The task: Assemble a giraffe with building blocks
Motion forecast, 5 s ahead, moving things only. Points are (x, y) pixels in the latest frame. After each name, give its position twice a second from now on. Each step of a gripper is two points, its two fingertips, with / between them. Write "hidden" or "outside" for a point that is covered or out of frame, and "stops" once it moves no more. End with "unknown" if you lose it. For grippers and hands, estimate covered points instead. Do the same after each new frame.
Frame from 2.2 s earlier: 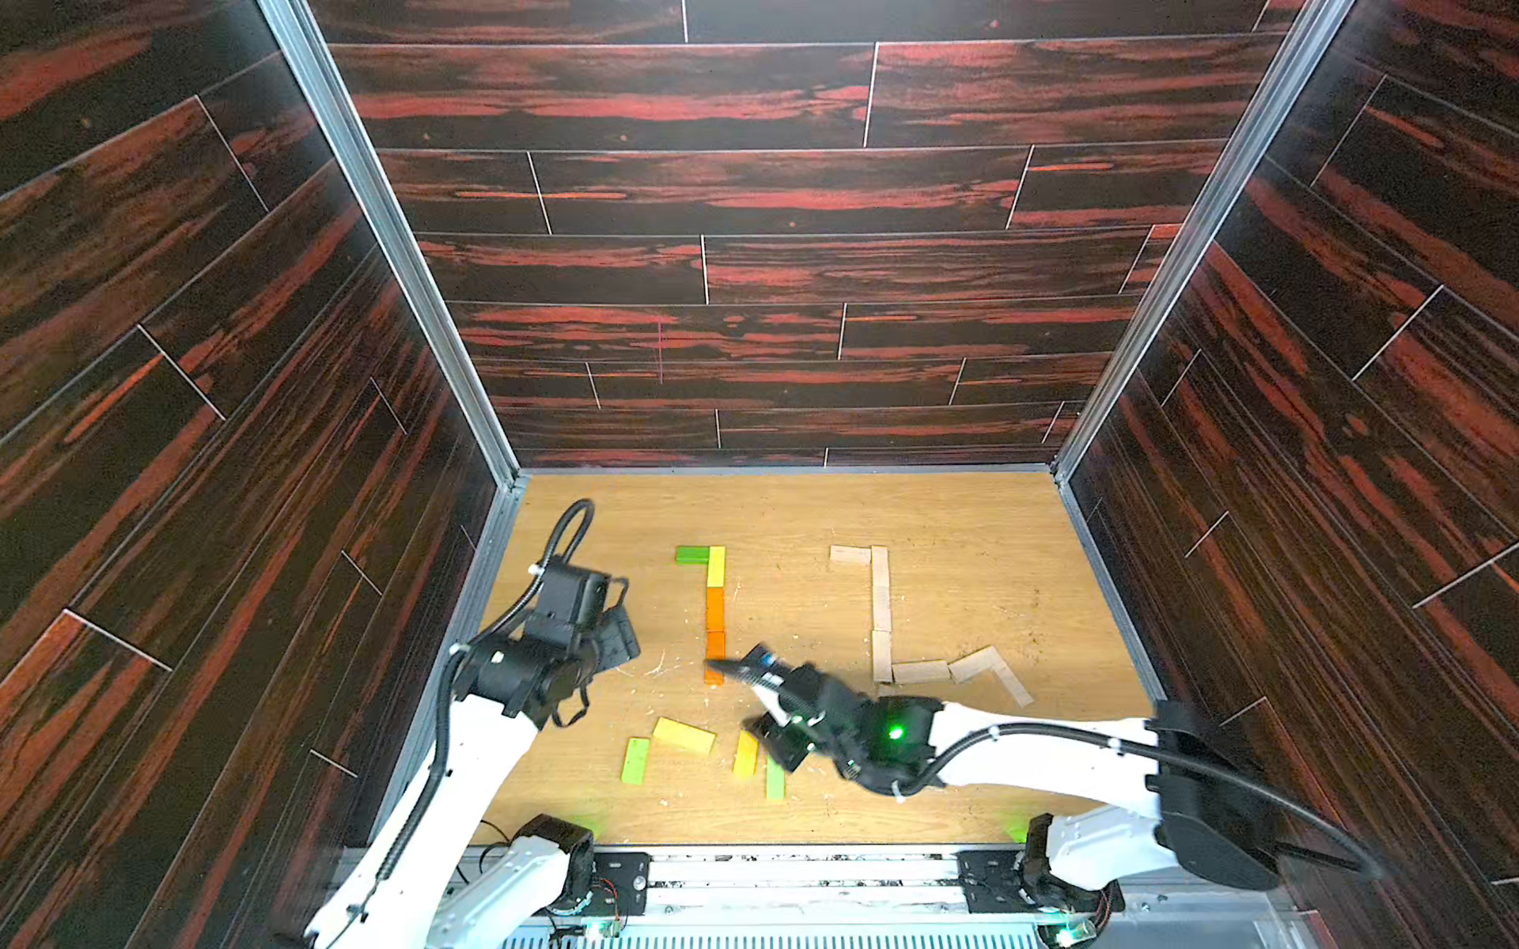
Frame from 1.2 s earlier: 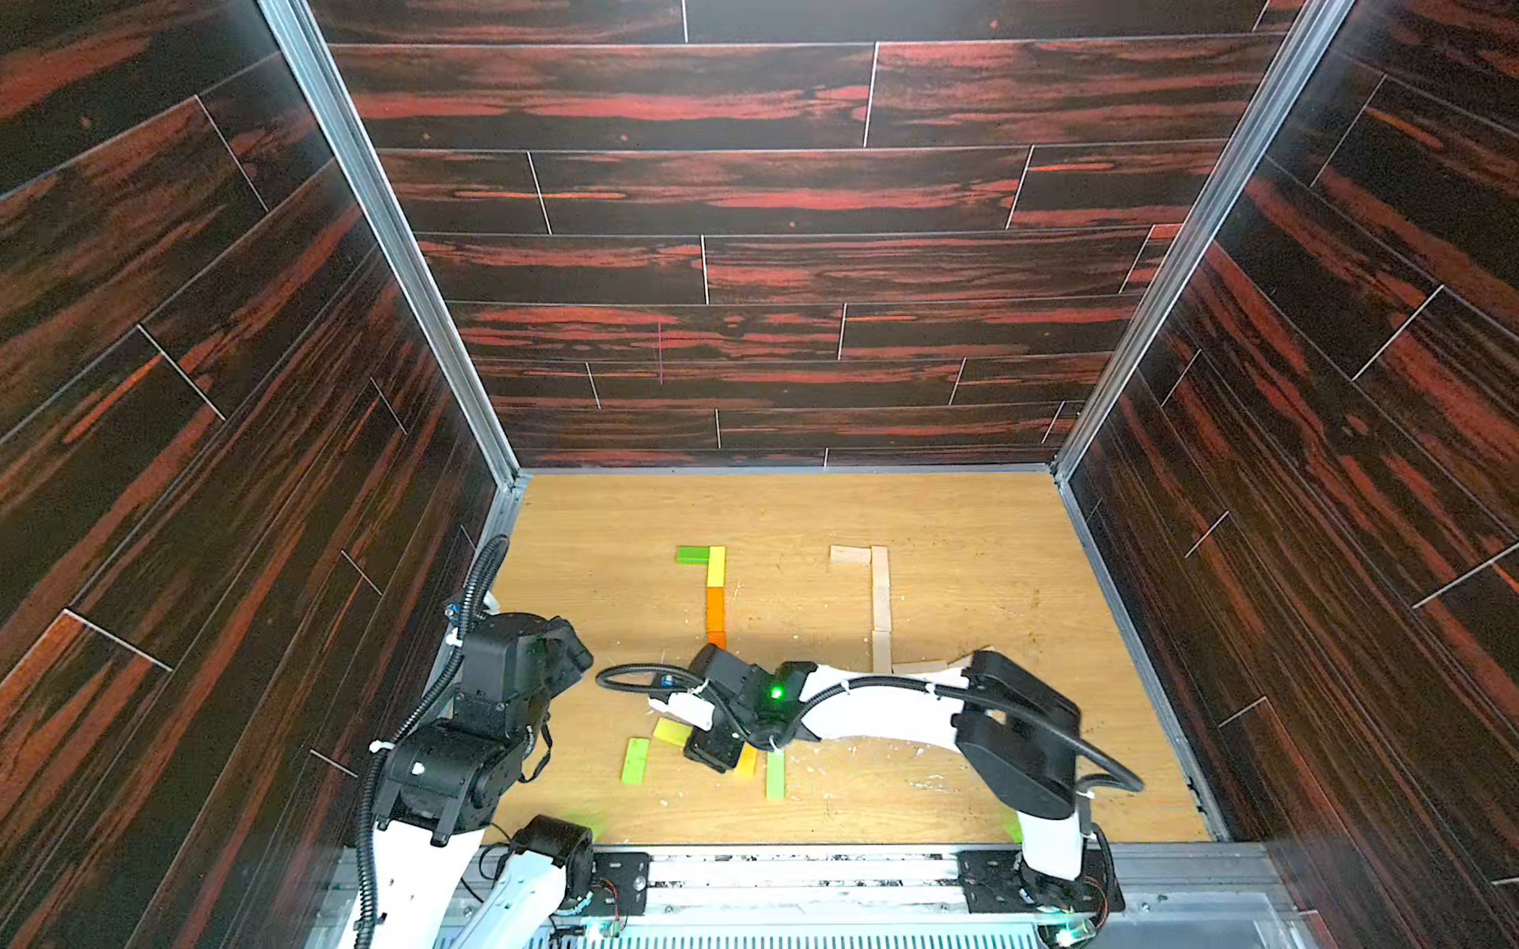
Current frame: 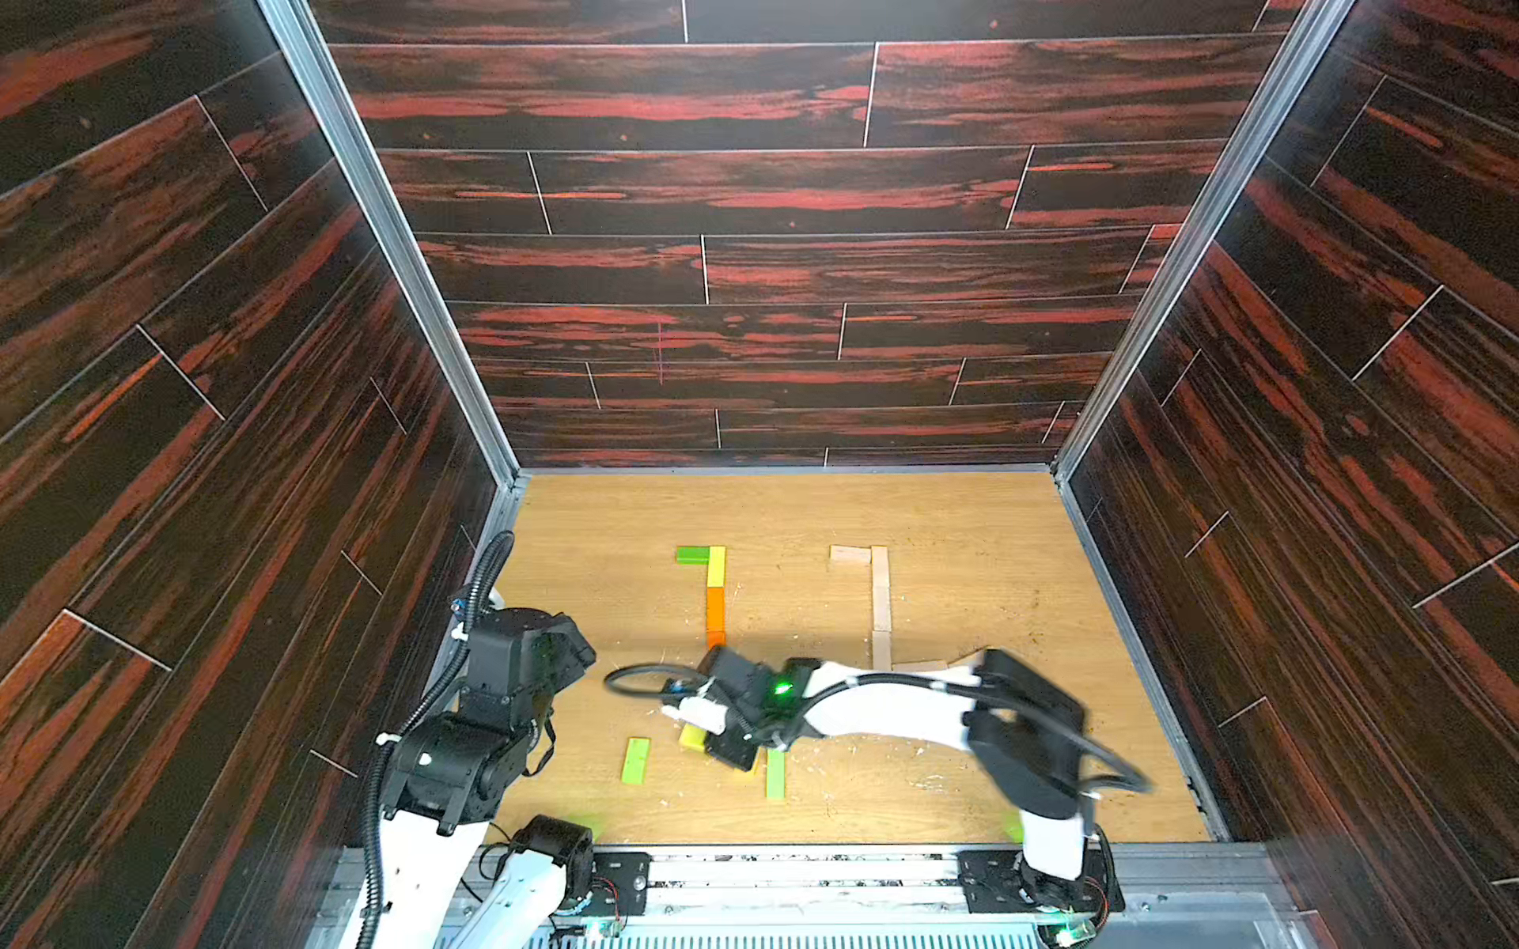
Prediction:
pale yellow block: (707, 743) (778, 679) (767, 682) (756, 679) stops
robot's left gripper: (520, 657)/(571, 623) (548, 647)/(597, 617) stops
robot's right gripper: (707, 745)/(713, 729) (777, 685)/(783, 669) (765, 683)/(767, 668) (757, 682)/(759, 668) (752, 675)/(754, 660) (752, 674)/(754, 659) (753, 676)/(754, 661) (750, 682)/(752, 662) (749, 685)/(752, 656) (748, 687)/(756, 635) (756, 634)/(784, 580)

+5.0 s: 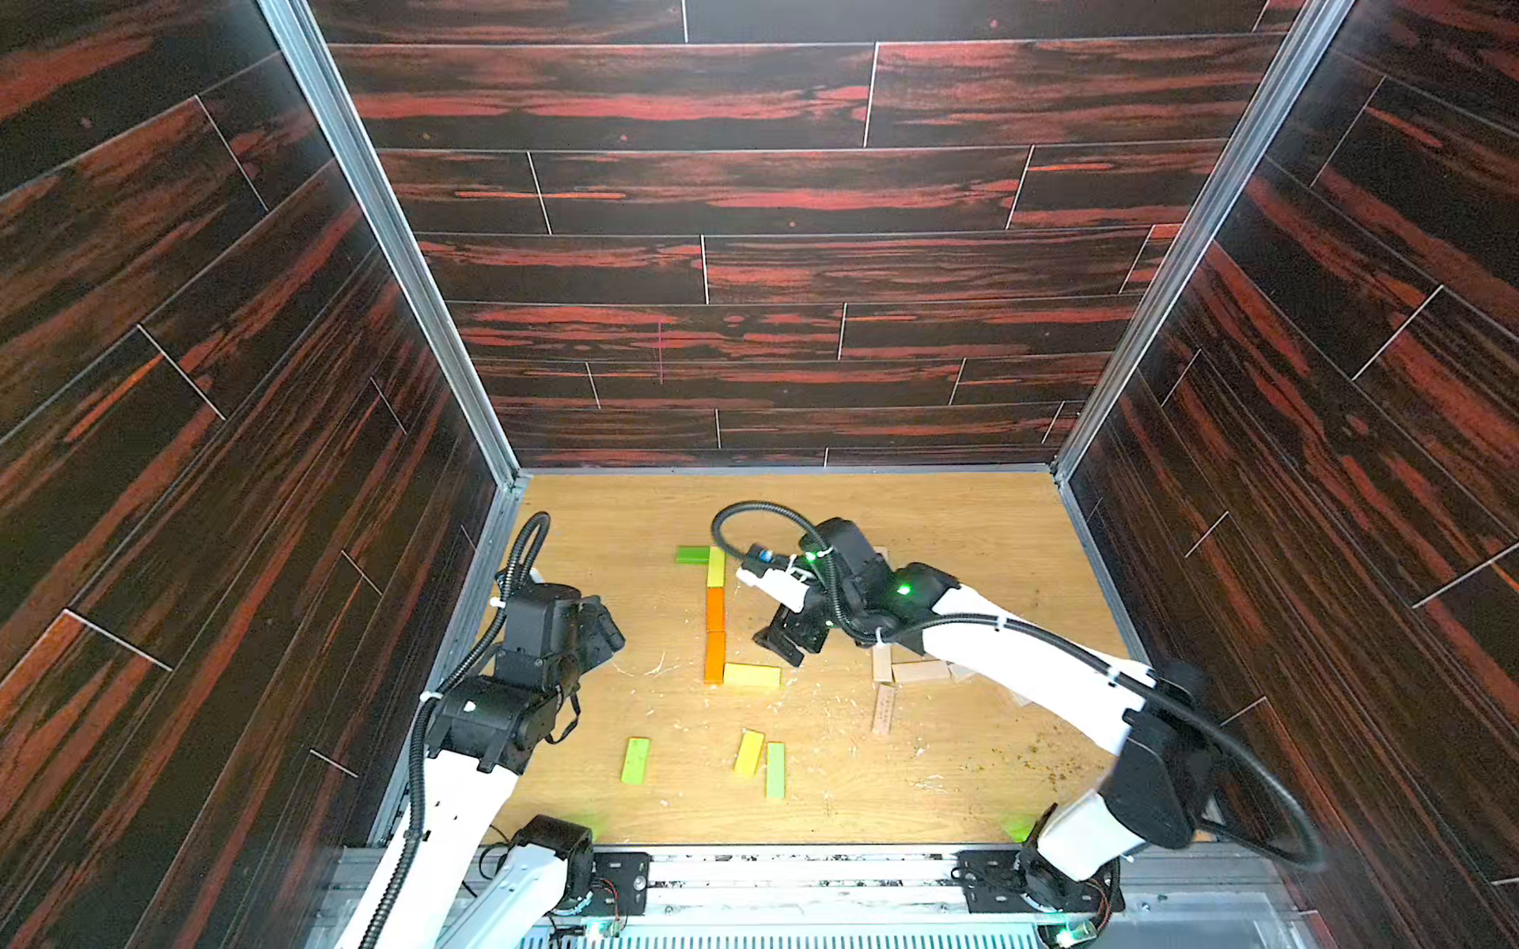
bright yellow block: (748, 754) (748, 754) (748, 754) (748, 754) (748, 754) (748, 754) (748, 754) hidden (800, 638) (821, 667) (828, 681)
robot's left gripper: (557, 641)/(605, 612) (550, 655)/(599, 626) (546, 678)/(595, 649) (558, 683)/(606, 655) (561, 681)/(609, 653) (564, 680)/(612, 653) (571, 679)/(617, 653) (604, 676)/(646, 658) (663, 681)/(697, 665) (672, 694)/(706, 674) (672, 695)/(706, 676)
robot's right gripper: (756, 634)/(784, 580) (727, 707)/(778, 673) (730, 719)/(784, 714) (722, 747)/(765, 754) (707, 745)/(748, 753) (718, 747)/(760, 754) (721, 749)/(754, 756) (734, 721)/(751, 722) (783, 639)/(796, 629) (824, 671)/(829, 656) (832, 684)/(834, 670)

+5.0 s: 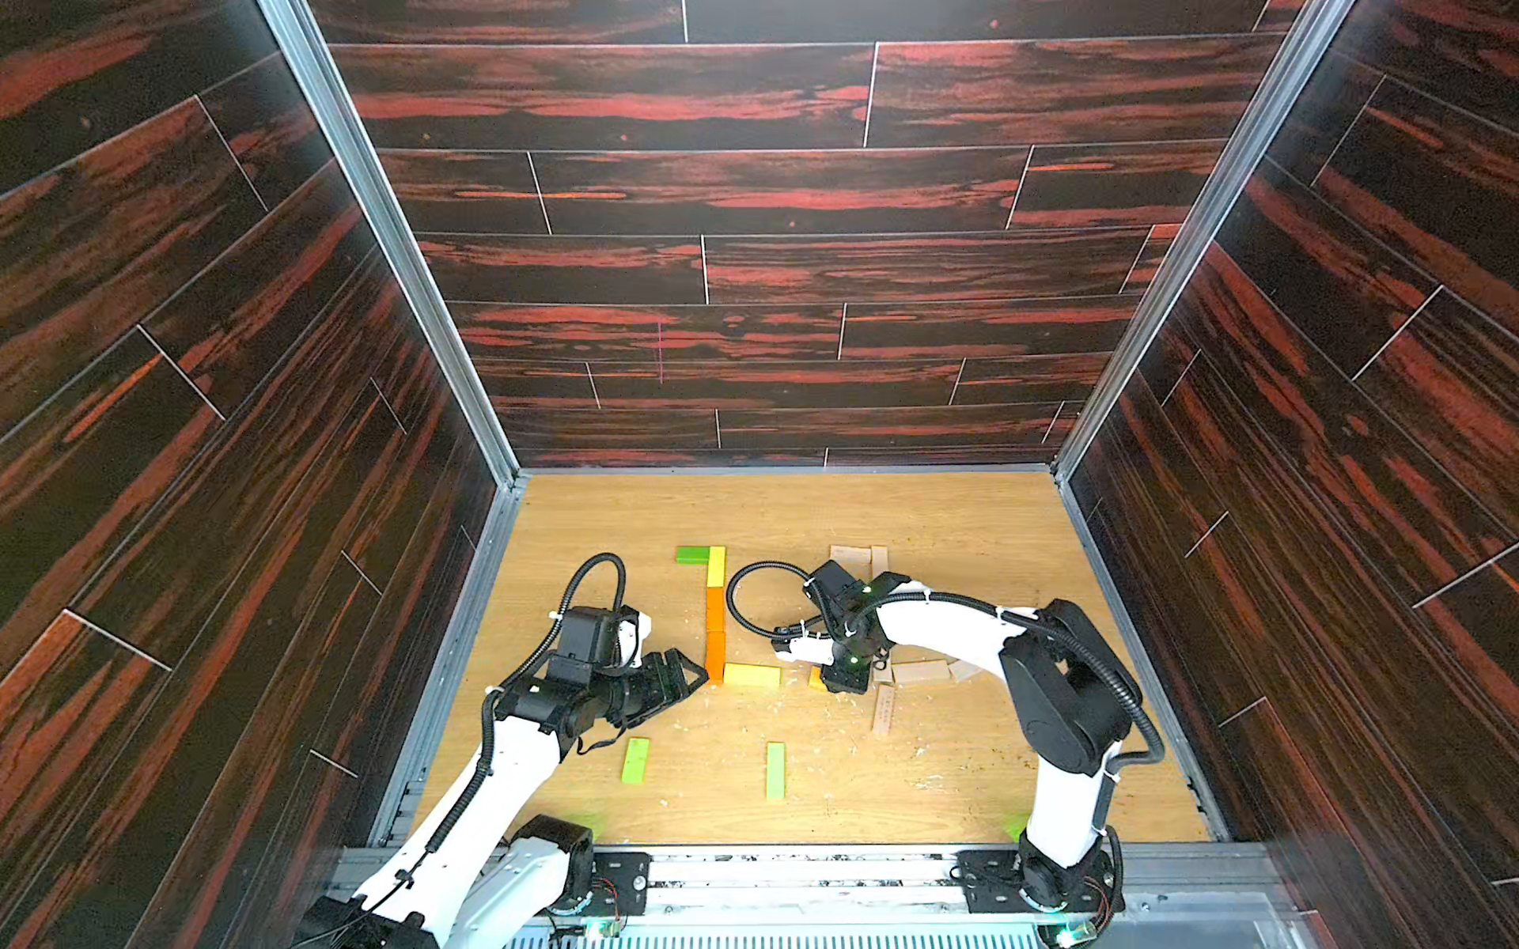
bright yellow block: (828, 681) (807, 679) stops
light green block: (634, 759) (634, 759) (634, 759) (634, 759) (634, 759) (634, 759) (634, 759) (636, 759) (638, 759) (690, 741) (703, 728)
robot's left gripper: (672, 695)/(706, 676) (672, 695)/(706, 676) (672, 695)/(706, 676) (672, 694)/(706, 676) (671, 694)/(706, 676) (661, 697)/(699, 677) (611, 732)/(661, 708) (612, 768)/(648, 749) (629, 764)/(649, 754) (690, 736)/(710, 738) (695, 727)/(713, 733)
robot's right gripper: (832, 684)/(834, 670) (810, 680)/(811, 665) (803, 682)/(804, 667) (801, 683)/(802, 668) (800, 690)/(801, 662) (792, 685)/(796, 646) (791, 646)/(805, 603) stops

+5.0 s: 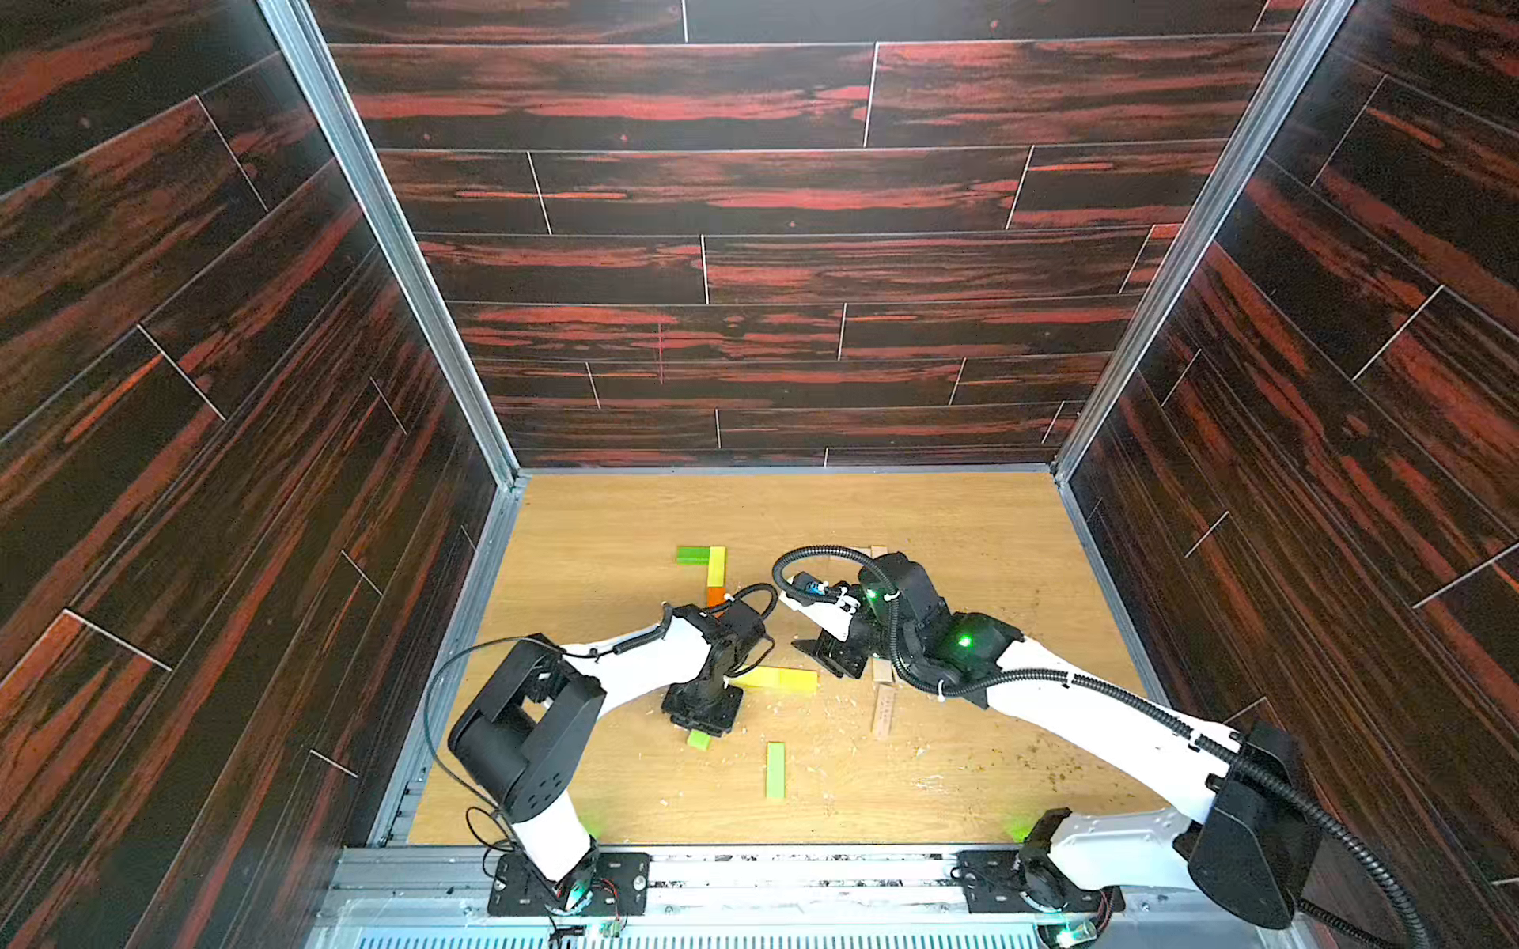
robot's left gripper: (695, 727)/(713, 733) (686, 718)/(722, 729) (696, 722)/(714, 728) (699, 713)/(717, 718) (697, 709)/(715, 713) (699, 704)/(717, 709) (692, 695)/(724, 704) (692, 649)/(734, 658) (715, 720)/(765, 725) (755, 766)/(803, 771) (769, 781)/(802, 783)
robot's right gripper: (795, 639)/(814, 601) (796, 639)/(815, 600) (796, 637)/(815, 598) (796, 637)/(815, 599) (795, 633)/(814, 595) (795, 633)/(814, 595) (795, 634)/(814, 595) (798, 628)/(820, 589) (836, 657)/(858, 618) (853, 681)/(876, 645) (852, 680)/(875, 645)

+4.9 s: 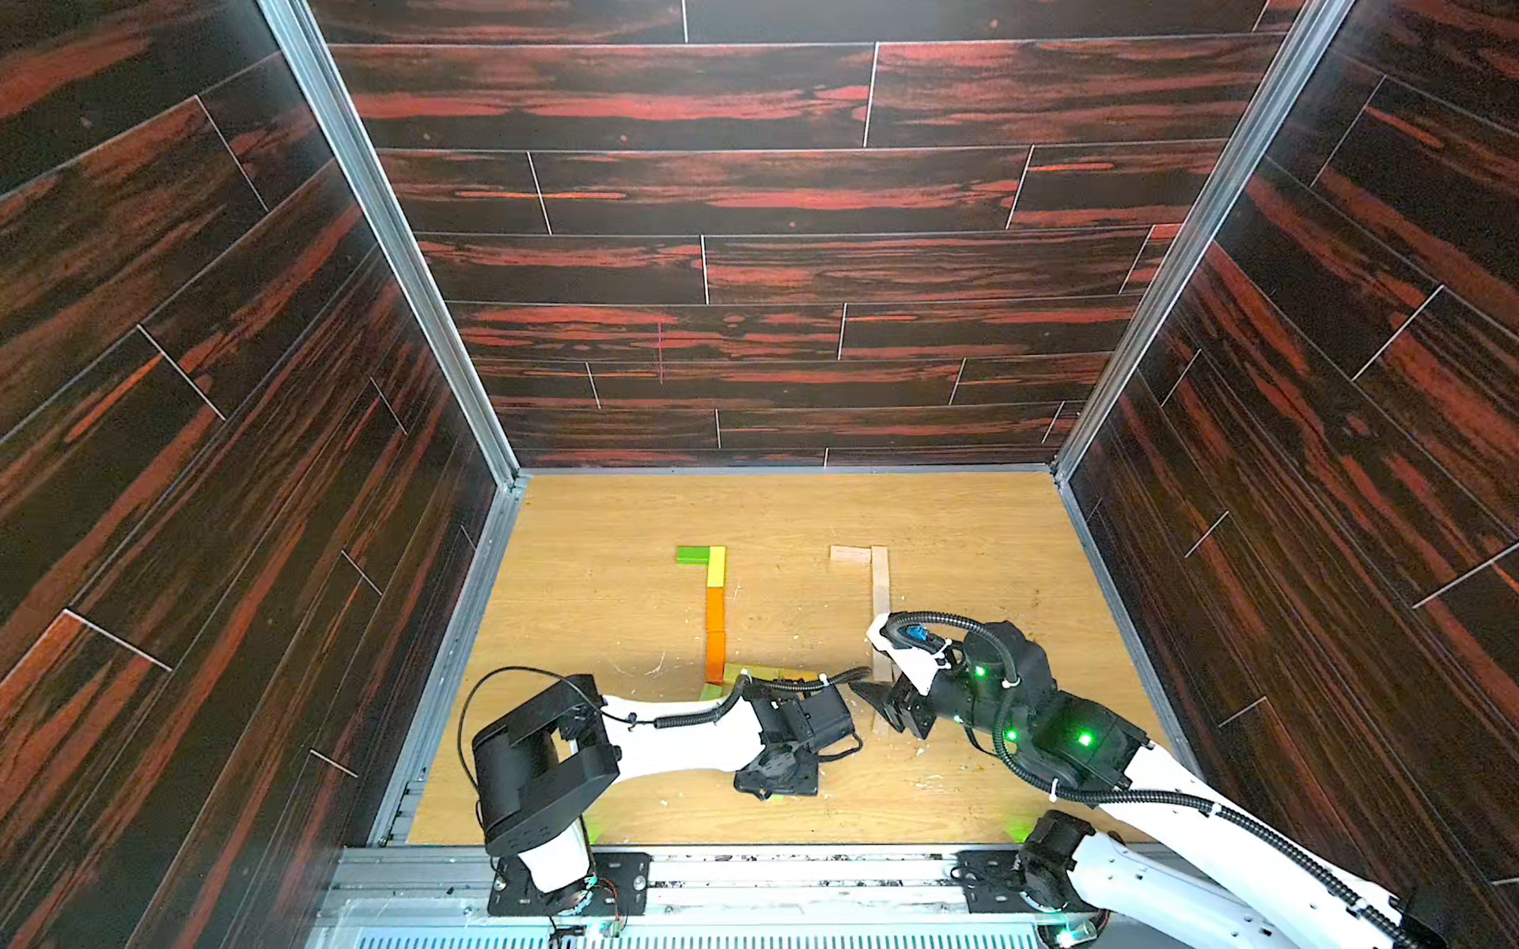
light green block: (774, 773) (786, 764) (796, 753) (798, 735) (802, 721) stops
robot's left gripper: (767, 779)/(805, 781) (775, 777)/(792, 780) (789, 755)/(805, 760) (790, 728)/(805, 734) (783, 714)/(822, 729) (790, 719)/(828, 729) (802, 721)/(836, 728) (800, 720)/(836, 727) (805, 720)/(843, 726) (796, 708)/(842, 715) (699, 609)/(758, 608)
robot's right gripper: (852, 681)/(875, 645) (856, 676)/(880, 642) (867, 662)/(895, 631) (872, 656)/(901, 625) (876, 652)/(904, 622) (874, 652)/(902, 621) (874, 651)/(902, 620) (875, 651)/(902, 620) (875, 651)/(902, 621) (875, 651)/(902, 620) (866, 640)/(893, 610)

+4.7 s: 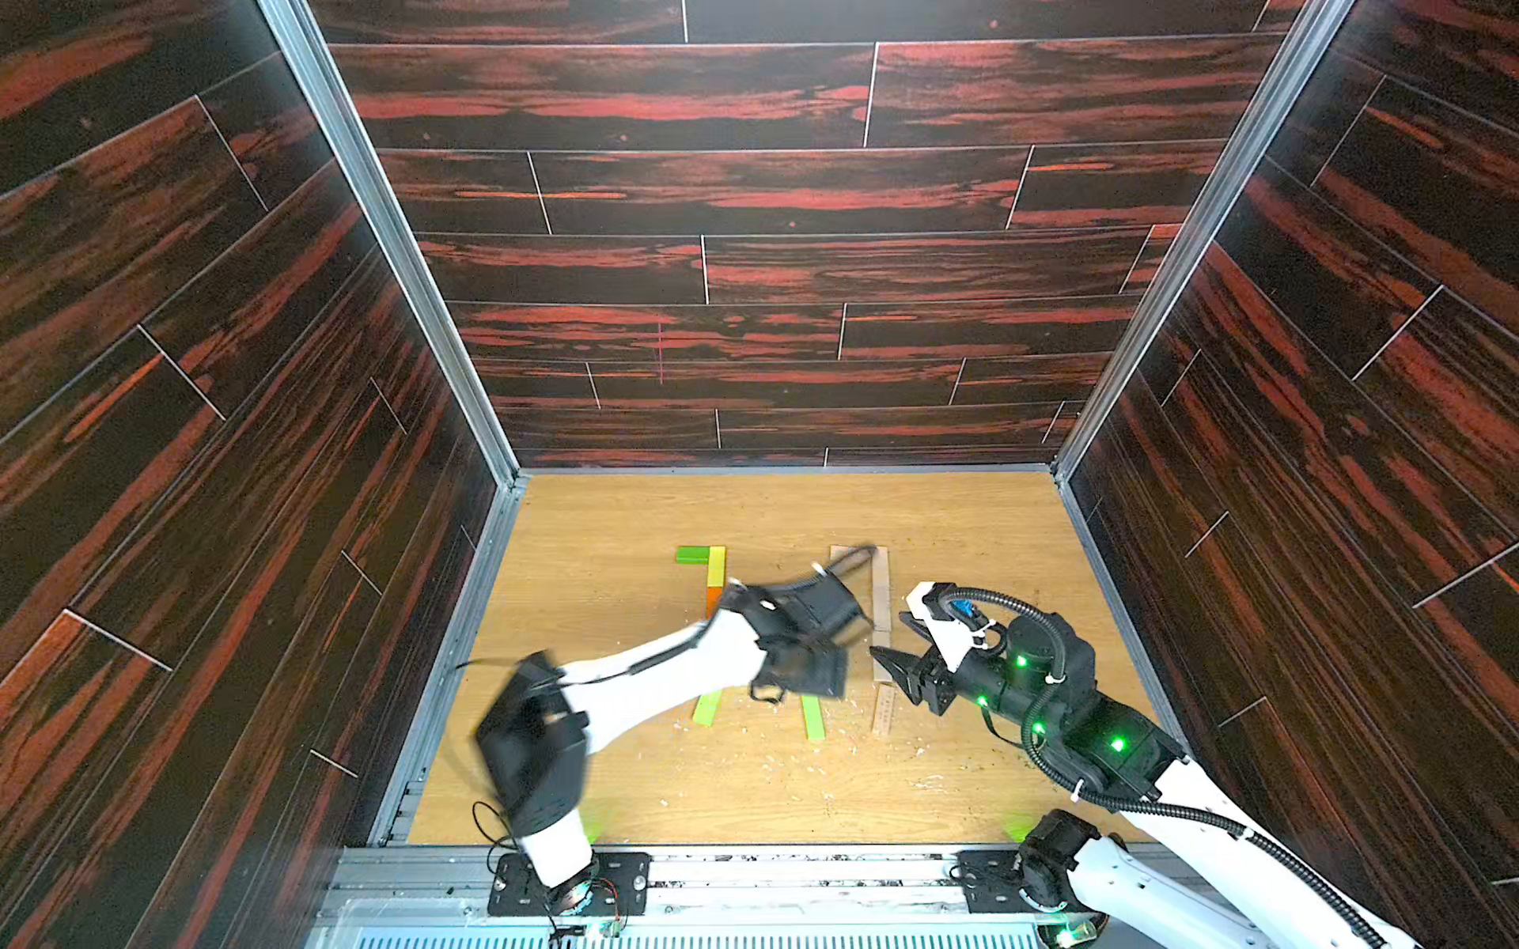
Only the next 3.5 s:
robot's left gripper: (780, 674)/(834, 681) (617, 602)/(679, 591) (511, 614)/(570, 578) (477, 662)/(531, 619) (502, 632)/(558, 603) (534, 625)/(591, 605) stops
robot's right gripper: (874, 646)/(902, 615) (861, 628)/(888, 600) (939, 562)/(975, 558) (998, 589)/(1047, 598) (1003, 592)/(1056, 604) (1001, 582)/(1055, 593) stops

